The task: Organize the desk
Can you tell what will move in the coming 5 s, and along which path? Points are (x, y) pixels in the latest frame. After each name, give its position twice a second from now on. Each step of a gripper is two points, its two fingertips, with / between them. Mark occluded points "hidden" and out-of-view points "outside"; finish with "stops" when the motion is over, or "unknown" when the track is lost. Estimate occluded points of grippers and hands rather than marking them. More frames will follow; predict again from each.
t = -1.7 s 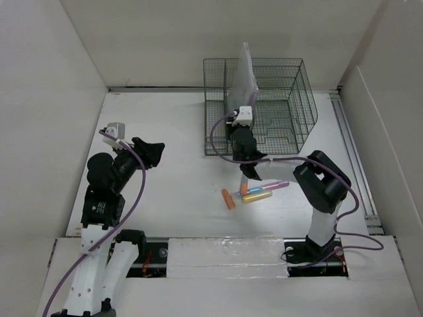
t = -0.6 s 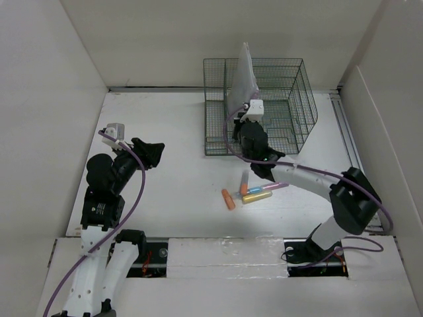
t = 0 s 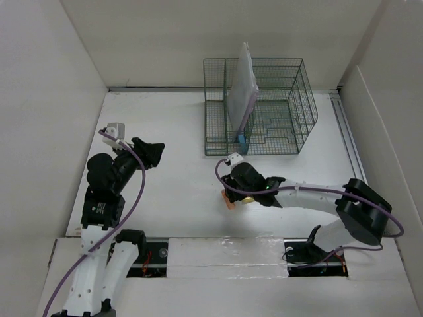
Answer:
small orange cap: (228, 199) (227, 199) (223, 191) (218, 178) hidden hidden hidden hidden (237, 146) (239, 146) (242, 145)
robot's right gripper: (226, 193)/(235, 188) (222, 195)/(230, 191) (221, 194)/(224, 192) (214, 140)/(218, 138) (231, 116)/(235, 115) (232, 114)/(236, 114) (231, 121)/(235, 121) (231, 126)/(238, 126) (237, 118)/(241, 118) (245, 174)/(260, 171) (238, 185)/(248, 183)

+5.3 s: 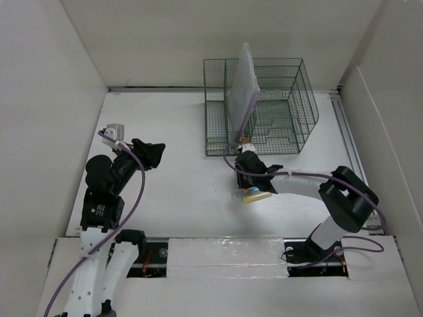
orange highlighter: (243, 180) (238, 153) (277, 66) (274, 82) (271, 93) stops
robot's left gripper: (152, 143)/(164, 143) (153, 144)/(164, 144) (154, 143)/(165, 144) (154, 143)/(165, 144) (154, 143)/(165, 144) (167, 144)/(177, 146) (172, 111)/(183, 110) (195, 106)/(209, 108) (245, 162)/(254, 166) (242, 179)/(249, 182) (247, 183)/(254, 188)
robot's right gripper: (239, 181)/(243, 181) (235, 158)/(239, 157) (270, 72)/(276, 72) (272, 85)/(277, 85) (269, 87)/(283, 88) (274, 117)/(276, 117) (275, 83)/(284, 82) (289, 86)/(299, 85) (310, 97)/(310, 97) (282, 117)/(282, 117) (282, 117)/(282, 117)

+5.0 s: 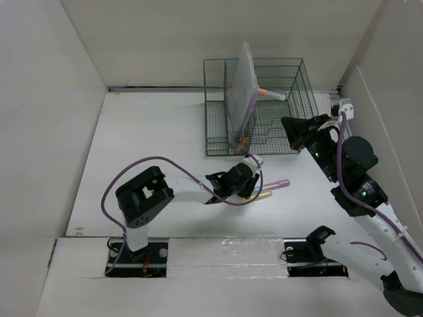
blue highlighter: (247, 193) (245, 193) (245, 193) hidden (282, 93) (285, 91) (284, 101) (282, 108) stops
pink highlighter: (275, 186) (275, 186) (275, 186) (275, 186) (275, 186) (275, 186) (275, 186) (275, 186) (275, 186) (274, 183) (272, 177)
robot's left gripper: (247, 184)/(254, 188) (243, 189)/(250, 195) (245, 189)/(249, 192) (246, 175)/(250, 178) (272, 104)/(278, 107) (280, 90)/(286, 92) (274, 81)/(286, 85) (266, 108)/(278, 115) (254, 165)/(265, 174) (248, 188)/(259, 200) (255, 199)/(257, 202)
robot's right gripper: (282, 117)/(282, 117) (278, 117)/(279, 117) (278, 117)/(281, 116) (294, 118)/(297, 118) (294, 133)/(296, 133) (295, 138)/(297, 138) (295, 139)/(297, 139) (301, 138)/(301, 138) (296, 137)/(297, 137) stops

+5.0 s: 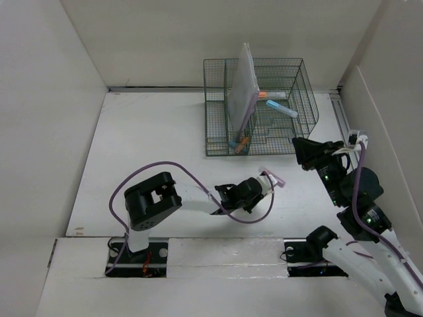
yellow highlighter: hidden hidden (294, 67) (290, 75) hidden hidden (282, 84) stops
pink highlighter: (272, 176) (268, 168) (268, 168) (268, 168) (268, 168) (268, 168) (268, 168) (263, 172) (248, 181) (259, 133) (275, 73)
robot's left gripper: (255, 199)/(257, 202) (251, 165)/(255, 168) (284, 82)/(289, 84) (278, 81)/(285, 83) (275, 73)/(293, 78) (275, 50)/(299, 62) (201, 122)/(218, 129) (179, 138)/(193, 145) (178, 143)/(193, 151) (168, 142)/(187, 143) (170, 147)/(192, 143)
robot's right gripper: (293, 137)/(296, 137) (292, 140)/(295, 140) (290, 143)/(293, 142) (288, 146)/(291, 146) (286, 148)/(288, 148) (275, 156)/(280, 157) (263, 170)/(273, 174) (261, 169)/(268, 173) (251, 176)/(254, 177) (222, 182)/(226, 182) (274, 78)/(279, 79)

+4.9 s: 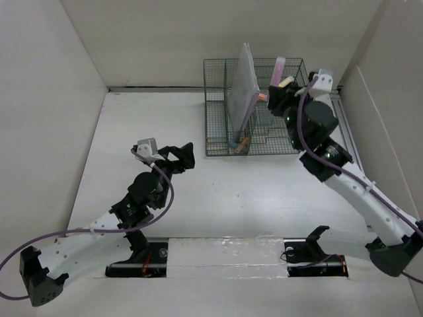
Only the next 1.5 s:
pink highlighter: (276, 73) (270, 68) (258, 77) (256, 79)
robot's right gripper: (270, 86)/(275, 87) (267, 75)/(271, 76) (264, 67)/(282, 71) (282, 115)/(302, 108)

